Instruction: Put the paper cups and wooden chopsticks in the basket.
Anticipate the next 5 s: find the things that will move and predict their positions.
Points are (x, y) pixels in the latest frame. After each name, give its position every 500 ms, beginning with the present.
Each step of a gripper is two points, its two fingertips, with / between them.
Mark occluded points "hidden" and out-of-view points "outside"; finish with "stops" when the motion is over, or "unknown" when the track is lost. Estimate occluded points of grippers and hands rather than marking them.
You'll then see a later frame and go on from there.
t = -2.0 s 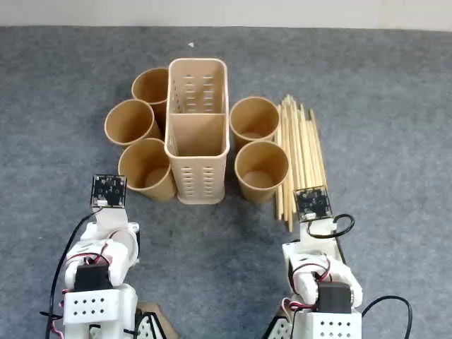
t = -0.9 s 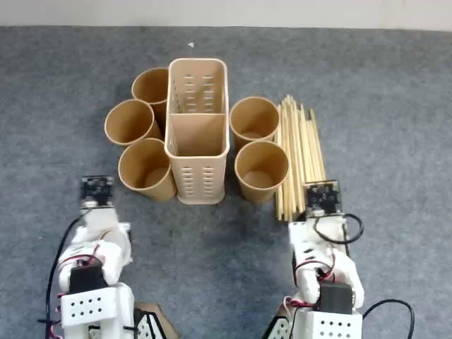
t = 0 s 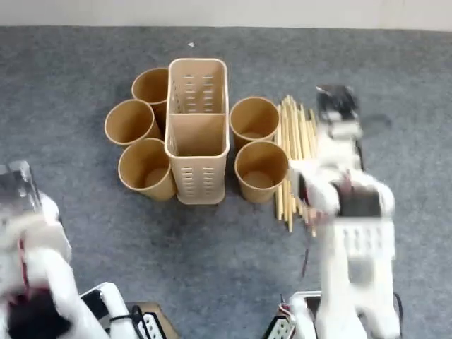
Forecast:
brown paper cup: (148, 169) (148, 169) (148, 169) (148, 171) (145, 178) (123, 172) (131, 147) (167, 117) (204, 87) (199, 87) (195, 88)
brown paper cup: (261, 172) (261, 172) (261, 172) (265, 174) (265, 181) (272, 182) (276, 165) (272, 140) (268, 114) (255, 107) (242, 101)
brown paper cup: (133, 128) (133, 128) (133, 128) (135, 129) (139, 131) stops
left gripper: (46, 238)/(56, 237) (58, 173)/(71, 173) (88, 160)/(106, 169) (119, 173)/(135, 187) (127, 174)/(136, 181) (103, 165)/(109, 168) (108, 146)/(116, 148) (144, 120)/(152, 123) (180, 94)/(188, 97) (157, 83)/(172, 82) (133, 72)/(157, 68)
right gripper: (302, 172)/(319, 169) (283, 173)/(299, 169) (273, 178)/(290, 175) (272, 185)/(287, 182) (276, 190)/(285, 188) (288, 186)/(296, 184) (294, 168)/(303, 165) (291, 144)/(302, 140) (288, 120)/(300, 115) (275, 113)/(287, 107) (262, 105)/(274, 100)

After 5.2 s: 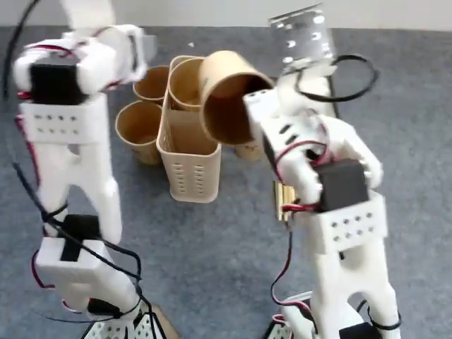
brown paper cup: (237, 98) (208, 87) (200, 57) (201, 68) (199, 74) stops
left gripper: (124, 67)/(150, 62) (58, 68)/(79, 58) (32, 71)/(52, 60) (33, 73)/(55, 63) (47, 84)/(69, 76) (65, 112)/(86, 111) (79, 133)/(100, 137) (86, 138)/(107, 144) (94, 143)/(114, 151) (116, 134)/(132, 140) (116, 132)/(131, 137)
right gripper: (257, 102)/(268, 97) (226, 92)/(237, 87) (219, 64)/(230, 59) (213, 75)/(227, 70) (225, 70)/(244, 65) (249, 94)/(267, 90) (264, 114)/(281, 112) (261, 117)/(279, 115) (258, 120)/(278, 117) (258, 120)/(278, 117) (257, 129)/(276, 125)

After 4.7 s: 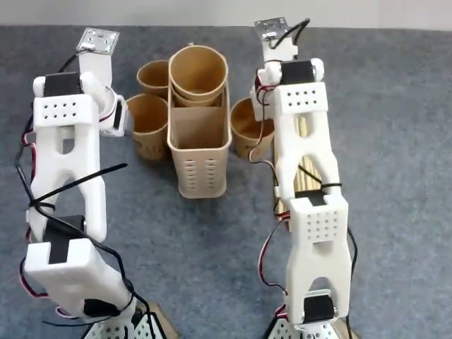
brown paper cup: (148, 126) (146, 125) (153, 130) (155, 131) (155, 131) (156, 129) (137, 108) (125, 86) (144, 71) (193, 72) (195, 91)
brown paper cup: (160, 88) (160, 88) (202, 81) (217, 81) (226, 81) (231, 82) stops
brown paper cup: (254, 128) (254, 129) (254, 132) (254, 133) (254, 133) (254, 133) (255, 132) (267, 114) (292, 87) (310, 116) (307, 136)
left gripper: (119, 131)/(133, 136) (114, 132)/(130, 138) (117, 142)/(132, 147) (116, 144)/(131, 152) (114, 145)/(130, 156) (127, 138)/(137, 146) (119, 118)/(126, 123) (108, 98)/(114, 102) (117, 83)/(125, 88) (160, 90)/(169, 95) (167, 107)/(177, 110)
right gripper: (258, 120)/(278, 117) (256, 134)/(275, 130) (258, 142)/(274, 136) (258, 143)/(274, 138) (258, 143)/(274, 138) (258, 143)/(274, 138) (260, 141)/(273, 137) (271, 123)/(282, 120) (295, 97)/(306, 95) (315, 120)/(327, 118) (313, 138)/(325, 135)

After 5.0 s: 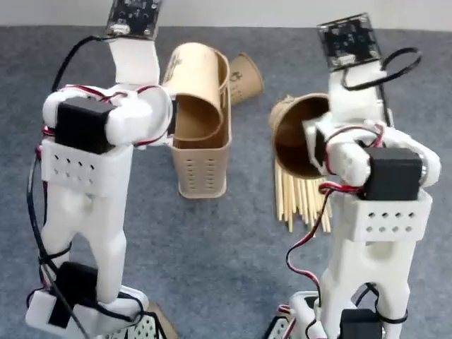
brown paper cup: (195, 91) (201, 86) (198, 61) (193, 57) (196, 71) (197, 72) (198, 73) (198, 74) (198, 74) (198, 75) (196, 78)
brown paper cup: (307, 136) (295, 138) (295, 138) (281, 129) (252, 81) (226, 72) (200, 64) (199, 65) (199, 65) (198, 66) (196, 72)
left gripper: (167, 107)/(177, 110) (175, 86)/(186, 87) (166, 62)/(180, 62) (154, 61)/(170, 59) (119, 59)/(140, 57) (77, 69)/(96, 65) (35, 79)/(53, 73) (78, 77)/(95, 74) (120, 75)/(137, 75) (162, 73)/(179, 76) (167, 79)/(183, 83)
right gripper: (313, 138)/(325, 135) (299, 140)/(311, 136) (299, 140)/(311, 136) (286, 131)/(298, 126) (262, 88)/(274, 82) (232, 82)/(245, 76) (202, 77)/(217, 69) (235, 99)/(252, 90) (269, 120)/(287, 112) (302, 142)/(323, 133) (288, 184)/(311, 174)

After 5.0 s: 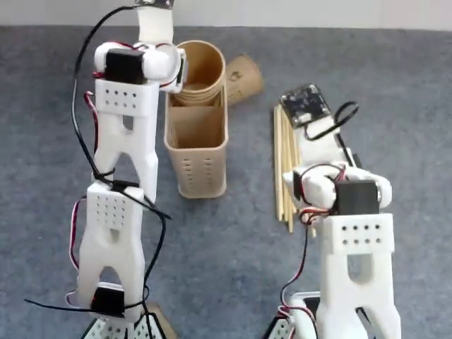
brown paper cup: (197, 86) (199, 86) (199, 86) (182, 82) (165, 78) (152, 76) (152, 88) (132, 92) (127, 92) stops
brown paper cup: (197, 82) (199, 82) (199, 82) (182, 78) (165, 73) (152, 72) (152, 84) (130, 87) (125, 88) stops
brown paper cup: (196, 78) (198, 78) (198, 78) (182, 74) (165, 70) (151, 69) (151, 80) (129, 84) (123, 84) stops
brown paper cup: (196, 72) (198, 73) (198, 73) (181, 69) (164, 65) (151, 64) (151, 75) (127, 79) (121, 79) stops
beige plastic basket: (198, 126) (200, 126) (200, 126) (180, 124) (161, 121) (145, 120) (144, 129) (129, 132) (125, 132) stops
left gripper: (167, 79)/(183, 83) (126, 78)/(143, 81) (151, 121)/(168, 126) (141, 116)/(156, 121) (131, 112)/(144, 116) (123, 110)/(134, 113) (122, 116)/(134, 120) (92, 112)/(107, 112) (31, 128)/(47, 122) (20, 135)/(36, 129) (25, 138)/(40, 132)
right gripper: (288, 184)/(311, 174) (295, 192)/(316, 186) (291, 199)/(312, 194) (289, 199)/(310, 194) (287, 200)/(308, 194) (285, 200)/(307, 194) (285, 200)/(307, 194) (285, 200)/(307, 194) (292, 162)/(313, 159) (284, 108)/(304, 108) (291, 84)/(310, 86)

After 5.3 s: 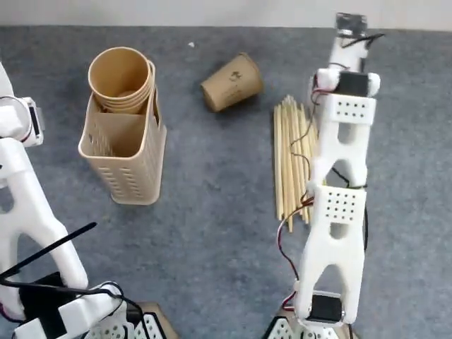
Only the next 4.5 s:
brown paper cup: (127, 92) (127, 92) (132, 92) (147, 94) (163, 98) (173, 102) (183, 106) (188, 107) (182, 105) (182, 105)
brown paper cup: (125, 88) (125, 88) (130, 88) (145, 90) (162, 94) (173, 98) (183, 102) (188, 104) (181, 101) (181, 101)
brown paper cup: (123, 84) (123, 84) (128, 84) (144, 86) (162, 91) (172, 94) (182, 98) (188, 100) (180, 97) (180, 97)
brown paper cup: (121, 79) (121, 79) (126, 80) (143, 82) (161, 86) (171, 90) (182, 94) (188, 96) (179, 93) (179, 93)
beige plastic basket: (125, 132) (125, 132) (128, 133) (141, 135) (154, 137) (160, 139) (166, 142) (169, 144) (165, 141) (165, 141)
left gripper: (28, 139)/(44, 133) (18, 153)/(32, 146) (67, 138)/(82, 136) (98, 135)/(111, 135) (108, 136)/(120, 136) (108, 136)/(120, 137) (110, 137)/(122, 139) (102, 133)/(114, 134) (44, 96)/(58, 94) (105, 131)/(120, 137)
right gripper: (313, 99)/(330, 102) (323, 118)/(339, 120) (327, 156)/(344, 154) (318, 185)/(337, 181) (316, 192)/(336, 188) (315, 195)/(335, 192) (314, 198)/(334, 194) (314, 198)/(334, 194) (314, 198)/(332, 195) (307, 207)/(321, 204)

